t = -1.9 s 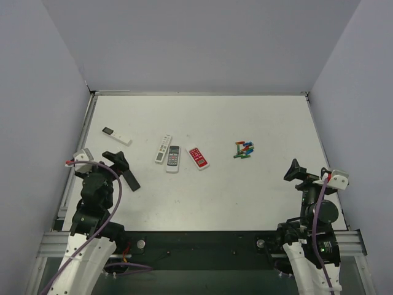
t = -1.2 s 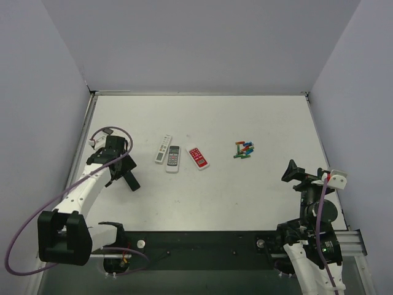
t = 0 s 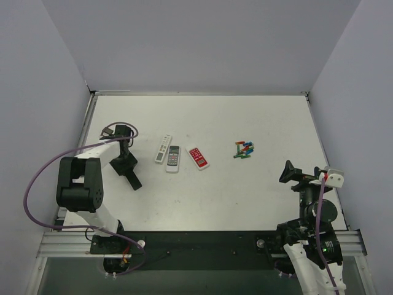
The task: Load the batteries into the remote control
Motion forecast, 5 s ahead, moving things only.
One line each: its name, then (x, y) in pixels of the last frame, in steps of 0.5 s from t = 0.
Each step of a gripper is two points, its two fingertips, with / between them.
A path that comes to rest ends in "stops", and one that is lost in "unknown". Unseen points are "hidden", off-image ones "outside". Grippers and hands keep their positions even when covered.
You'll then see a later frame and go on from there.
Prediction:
black remote control: (130, 175) (134, 162) (167, 139) (185, 140) (187, 141) (185, 145) (181, 157) (180, 157) (178, 158) (175, 160) (174, 162)
black battery cover: (135, 183) (139, 171) (170, 153) (189, 154) (191, 155) (191, 159) (189, 169) (188, 169) (186, 170) (182, 173) (181, 174)
robot's left gripper: (123, 175)/(132, 169) (128, 159)/(136, 153) (163, 134)/(169, 132) (183, 132)/(185, 133) (186, 134)/(187, 136) (182, 137)/(186, 141) (168, 143)/(180, 143) (170, 151)/(179, 150) (177, 150)/(179, 149) (172, 154)/(174, 154) (172, 155)/(174, 154)
robot's right gripper: (288, 160)/(313, 165) (273, 153)/(297, 154) (222, 165)/(234, 161) (194, 167)/(199, 160) (189, 164)/(190, 159) (188, 167)/(189, 163) (185, 175)/(189, 170) (185, 173)/(190, 167) (183, 173)/(188, 168) (177, 173)/(190, 159) (175, 175)/(187, 163)

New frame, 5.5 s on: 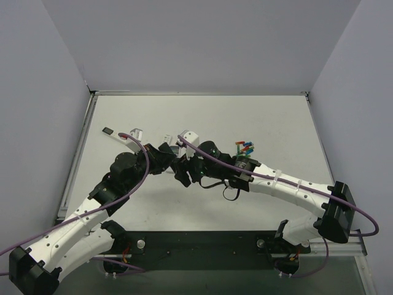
black remote control: (174, 162) (174, 162) (173, 161) (166, 156) (151, 141) (159, 145) (168, 153) (168, 157) (168, 160) (169, 162) (170, 164)
black battery cover: (181, 175) (181, 175) (180, 174) (182, 176) (194, 191) (206, 196) (216, 198) stops
robot's left gripper: (173, 155)/(175, 155) (174, 156)/(176, 155) (172, 154)/(174, 154) (164, 149)/(166, 148) (144, 132)/(146, 131) (165, 140)/(166, 139) (169, 145)/(171, 145) (170, 144)/(172, 145) (170, 153)/(172, 155) (173, 156)/(175, 157) (173, 157)/(175, 158)
robot's right gripper: (176, 175)/(184, 167) (176, 176)/(183, 168) (176, 174)/(180, 169) (174, 174)/(179, 169) (190, 197)/(194, 192) (211, 192)/(216, 189) (209, 199)/(221, 193) (216, 176)/(237, 173) (241, 157)/(260, 161) (239, 157)/(256, 159) (235, 159)/(250, 157)

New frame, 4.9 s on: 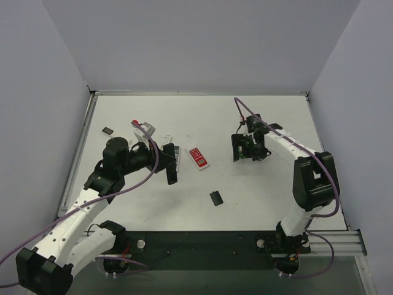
robot's right gripper: (235, 160)/(251, 159) (232, 154)/(248, 152) (232, 155)/(247, 153) (232, 156)/(247, 154) (233, 161)/(247, 159) (235, 153)/(249, 149) (234, 156)/(247, 152) (234, 159)/(247, 155) (236, 161)/(244, 159) (233, 165)/(239, 163) (229, 169)/(234, 166)

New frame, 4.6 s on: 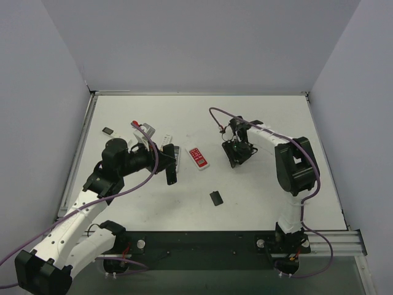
black remote control: (170, 164) (170, 164) (170, 164) (170, 164) (171, 165) (176, 166) (179, 164) stops
robot's left gripper: (173, 158)/(175, 159) (173, 158)/(175, 159) (173, 157)/(175, 159) (173, 157)/(175, 159) (173, 158)/(175, 159) (178, 158)/(180, 158) (184, 156)/(185, 156) stops
robot's right gripper: (233, 166)/(237, 164) (229, 169)/(234, 166) (228, 164)/(232, 162) (227, 161)/(228, 160) (226, 163)/(226, 163) (208, 160)/(208, 160) (192, 165)/(192, 165) (186, 169)/(186, 169) (185, 172)/(185, 172) (184, 173)/(185, 173) (181, 177)/(186, 173)

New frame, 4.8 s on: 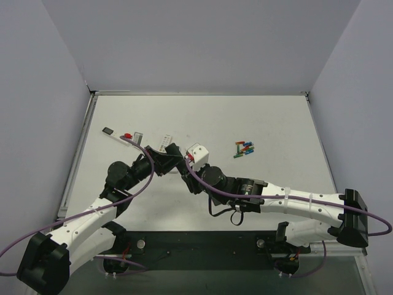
robot's left gripper: (182, 156)/(183, 156) (182, 156)/(183, 157) (186, 159)/(186, 159) (188, 161)/(189, 161) (188, 162)/(189, 162) (189, 162)/(189, 163) (189, 162)/(189, 163) (189, 162)/(189, 163) (187, 159)/(188, 160) (185, 156)/(185, 157) (183, 157)/(183, 158)
robot's right gripper: (183, 175)/(186, 173) (178, 179)/(190, 169) (189, 174)/(199, 157) (196, 182)/(197, 169) (190, 188)/(189, 178) (187, 183)/(187, 177) (185, 182)/(184, 179) (183, 180)/(183, 180) (182, 178)/(182, 178) (183, 177)/(183, 175) (181, 184)/(182, 176)

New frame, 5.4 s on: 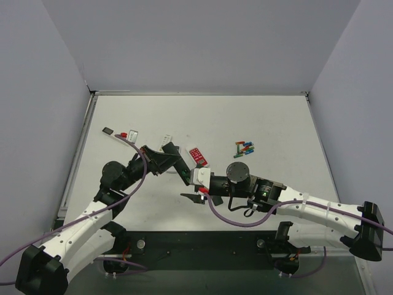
black remote control: (178, 164) (176, 163) (174, 162) (172, 162) (171, 164) (166, 170) (162, 167) (155, 164) (153, 166) (153, 167) (158, 169)
green battery: (186, 176) (184, 175) (183, 173) (181, 172) (179, 175) (173, 182) (167, 180) (158, 177) (157, 178) (157, 179) (162, 182)
robot's left gripper: (180, 155)/(180, 156) (178, 156)/(178, 156) (174, 153)/(175, 153) (173, 154)/(173, 153) (171, 155)/(171, 155) (167, 163)/(168, 163) (163, 159)/(165, 160) (155, 156)/(158, 158) (155, 159)/(158, 160) (156, 160)/(158, 161) (159, 162)/(162, 163)
robot's right gripper: (181, 191)/(182, 177) (189, 171)/(199, 161) (187, 175)/(192, 171) (186, 175)/(188, 173) (191, 170)/(201, 163) (235, 149)/(251, 152) (235, 148)/(248, 149) (236, 146)/(239, 146) (236, 146)/(239, 146) (238, 147)/(239, 147) (233, 147)/(233, 147)

